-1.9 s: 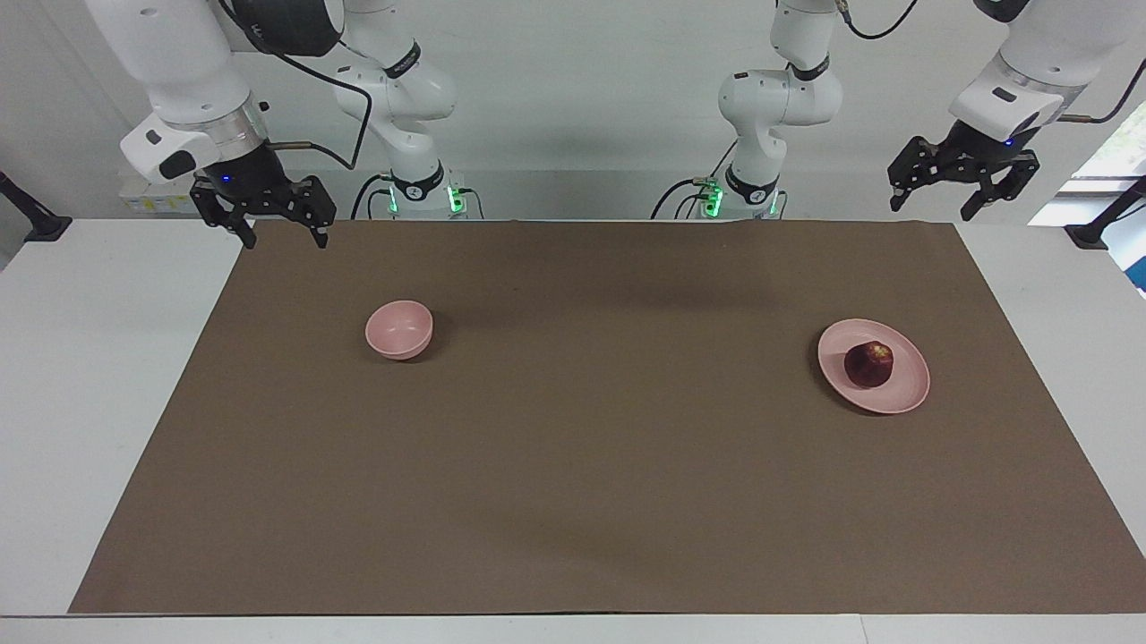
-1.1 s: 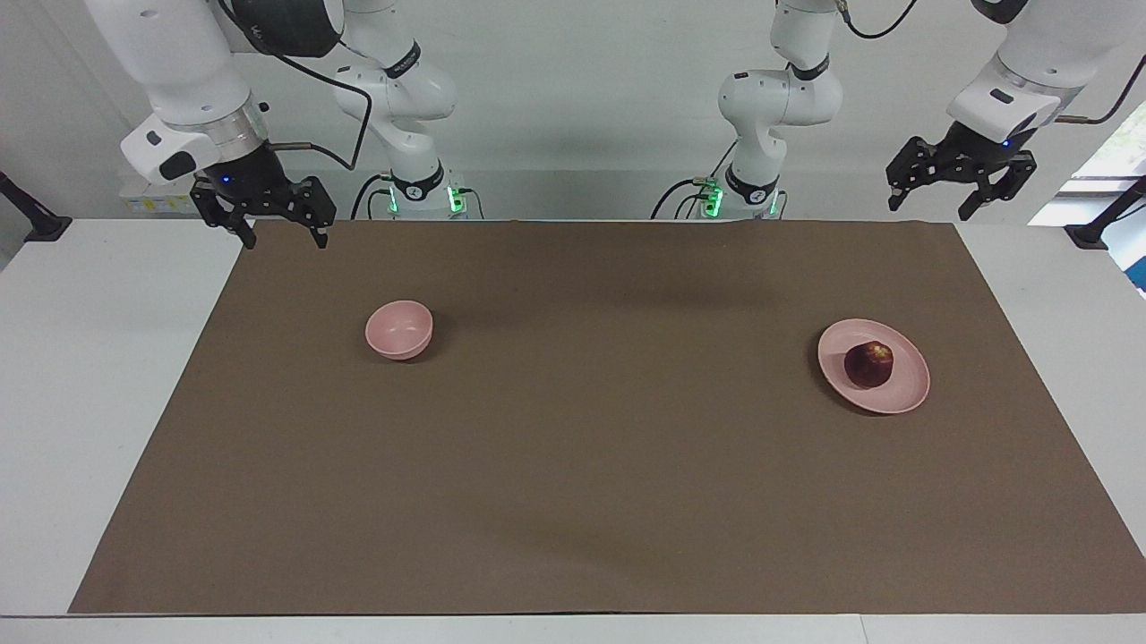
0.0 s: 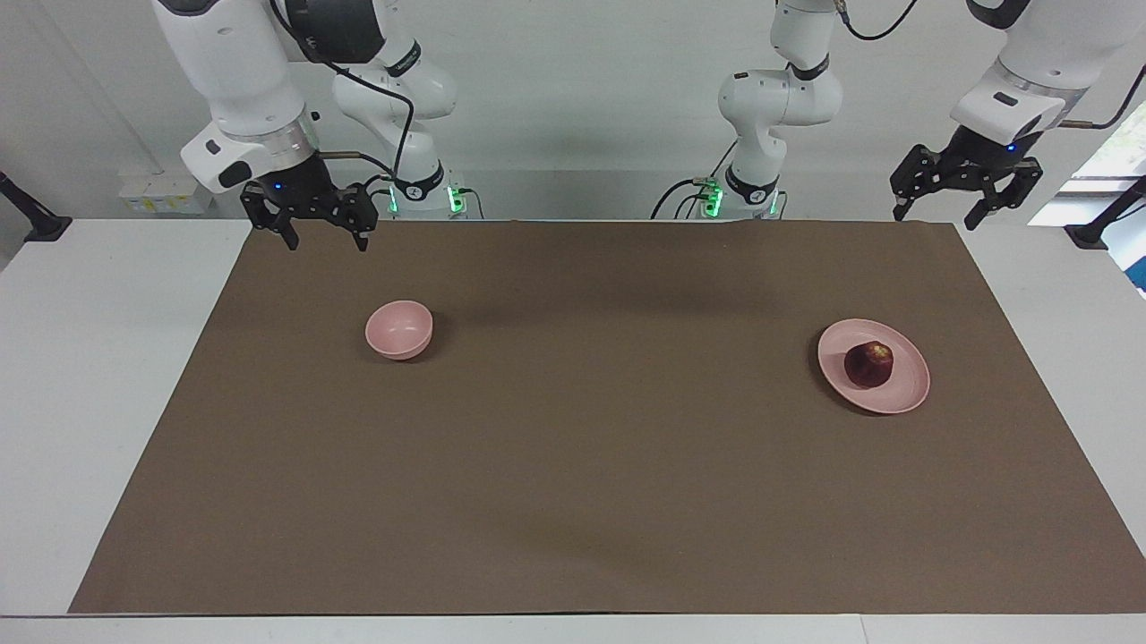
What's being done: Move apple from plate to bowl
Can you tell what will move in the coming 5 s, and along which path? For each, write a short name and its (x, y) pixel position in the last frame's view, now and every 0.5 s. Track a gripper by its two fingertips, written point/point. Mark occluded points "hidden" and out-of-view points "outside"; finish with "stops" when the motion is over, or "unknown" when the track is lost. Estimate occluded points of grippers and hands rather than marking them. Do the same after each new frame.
dark red apple: (868, 363) (868, 363) (869, 363) (872, 367) (825, 357) (777, 346) (732, 336) (692, 326) (653, 316) (628, 309) (628, 308)
robot's left gripper: (901, 241)/(966, 248) (893, 298)/(951, 302) (867, 345)/(920, 349) (858, 367)/(892, 369) (869, 374)/(903, 376) (814, 347)/(848, 353) (706, 332)/(737, 339) (642, 316)/(673, 324) (625, 308)/(656, 317) (608, 302)/(639, 312) (609, 303)/(640, 313)
robot's right gripper: (328, 255)/(390, 257) (396, 276)/(455, 282) (465, 304)/(519, 312) (496, 318)/(547, 326) (524, 311)/(573, 321) (577, 300)/(614, 320) (616, 291)/(639, 321) (613, 298)/(627, 336) (613, 306)/(627, 345) (625, 297)/(641, 334) (630, 300)/(645, 327)

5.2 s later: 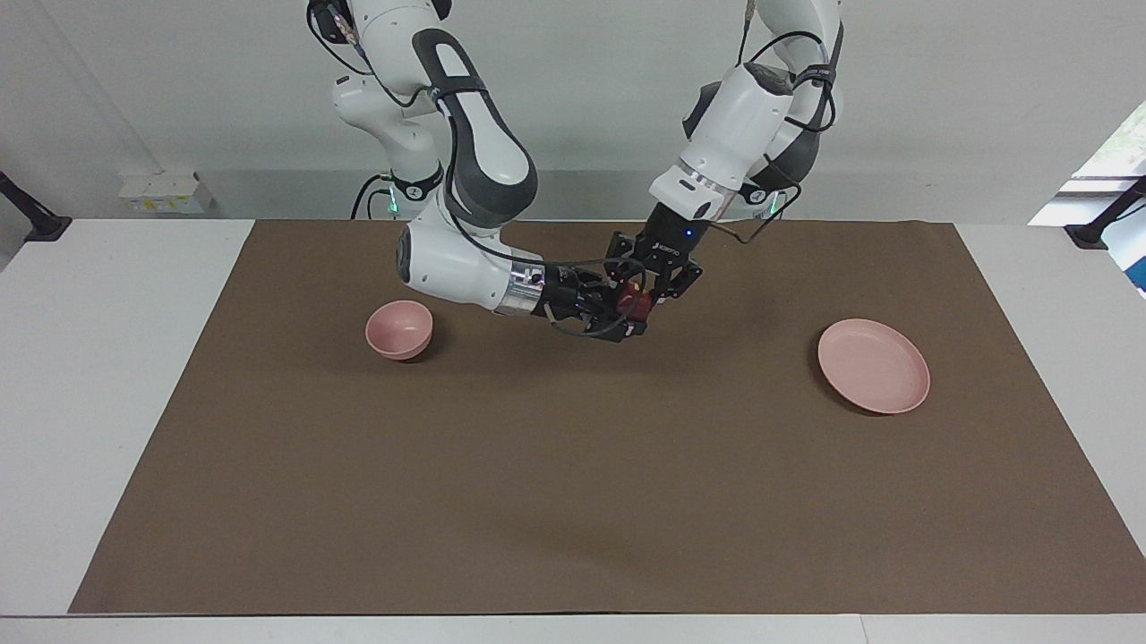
dark red apple: (628, 308) (627, 308) (610, 311) (573, 313) (483, 311) (451, 311) (391, 313) (397, 324) stops
robot's left gripper: (609, 303)/(640, 313) (617, 279)/(666, 292) (709, 283)/(764, 292) (796, 268)/(862, 278) (852, 241)/(920, 253) (851, 224)/(917, 234) stops
robot's right gripper: (631, 300)/(645, 327) (632, 301)/(645, 327) (600, 310)/(618, 333) (539, 316)/(572, 327) (460, 316)/(501, 318) (400, 325)/(441, 327) (376, 319)/(414, 317) (386, 335)/(421, 333) (373, 330)/(422, 327) (336, 290)/(394, 289) (286, 232)/(350, 234)

